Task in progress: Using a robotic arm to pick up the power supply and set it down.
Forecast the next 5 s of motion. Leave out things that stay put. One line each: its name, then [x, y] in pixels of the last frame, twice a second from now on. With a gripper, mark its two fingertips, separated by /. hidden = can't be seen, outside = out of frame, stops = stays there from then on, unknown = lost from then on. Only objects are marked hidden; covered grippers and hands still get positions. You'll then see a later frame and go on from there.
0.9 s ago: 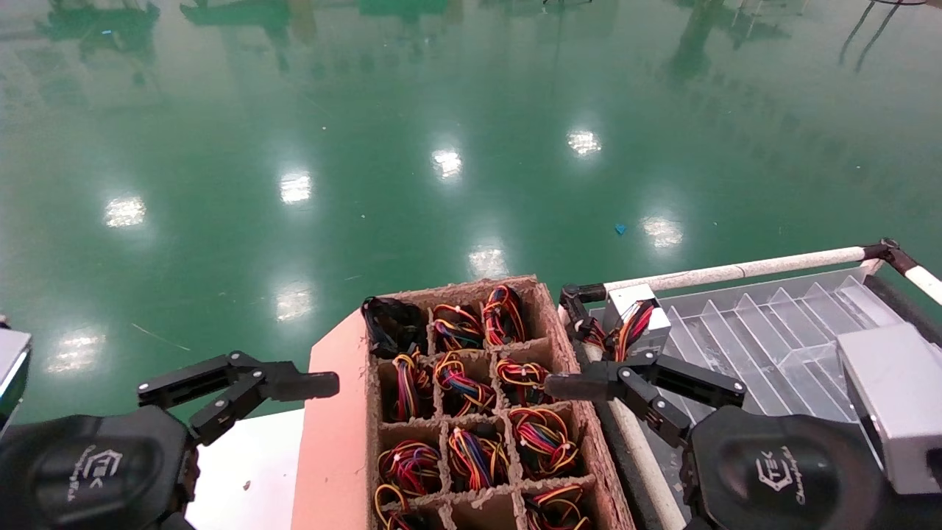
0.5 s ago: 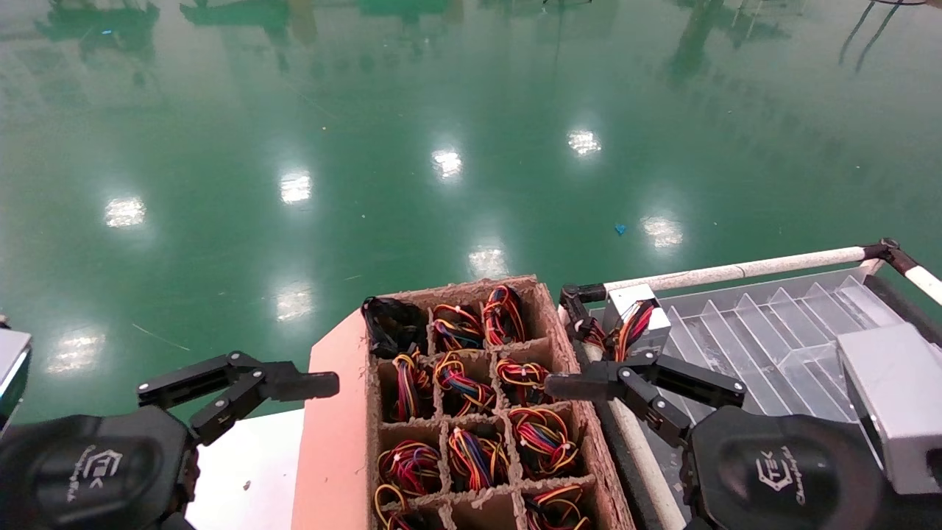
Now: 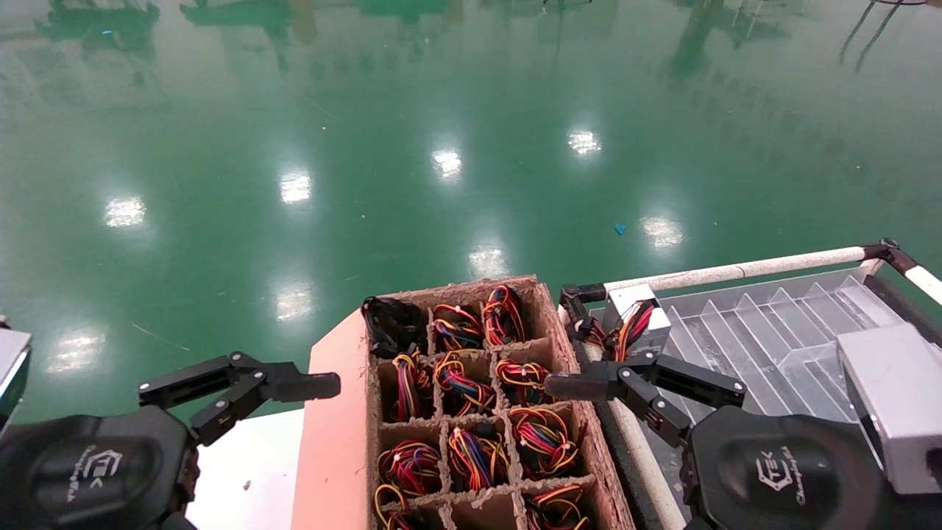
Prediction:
power supply with coloured cables: [542, 448] [542, 448] [542, 448] [542, 448] [542, 448] [542, 448] [542, 448] [538, 423] [555, 357] [631, 277] [695, 320]
robot's left gripper: outside/[337, 383] outside/[345, 392] [359, 496]/[359, 417] [365, 464]/[365, 443] [365, 457]/[365, 449] [365, 458]/[365, 448] [363, 478]/[363, 431] [351, 517]/[352, 403] outside/[340, 386] outside/[337, 383] outside/[337, 383]
robot's right gripper: outside/[556, 421] outside/[556, 421] [549, 523]/[559, 421] [540, 503]/[556, 429] [534, 483]/[548, 425] [540, 469]/[549, 434] [547, 457]/[550, 445] [540, 395]/[542, 390] [560, 288]/[562, 283] [648, 210]/[650, 204] [728, 266]/[730, 261]

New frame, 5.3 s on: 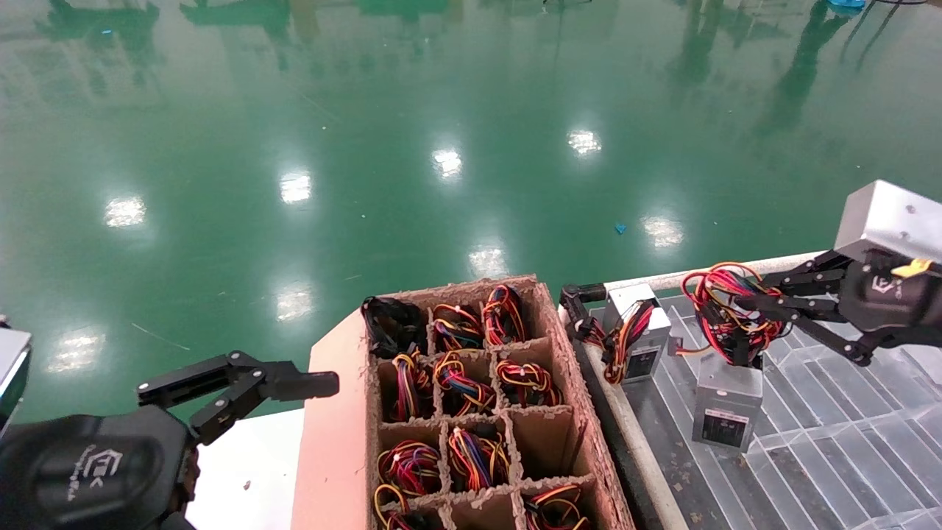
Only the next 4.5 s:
power supply with coloured cables: [729, 365] [698, 378] [667, 376] [660, 374] [670, 383] [675, 384] [678, 384] [677, 386] [673, 391] [664, 398]
robot's right gripper: [738, 302]/[739, 297] [710, 324]/[711, 320] [676, 328]/[676, 323] [671, 332]/[672, 328] [690, 347]/[691, 343] [703, 351]/[704, 347] [706, 346]/[706, 342] [705, 350]/[705, 344] [700, 353]/[703, 329] [678, 345]/[687, 297]

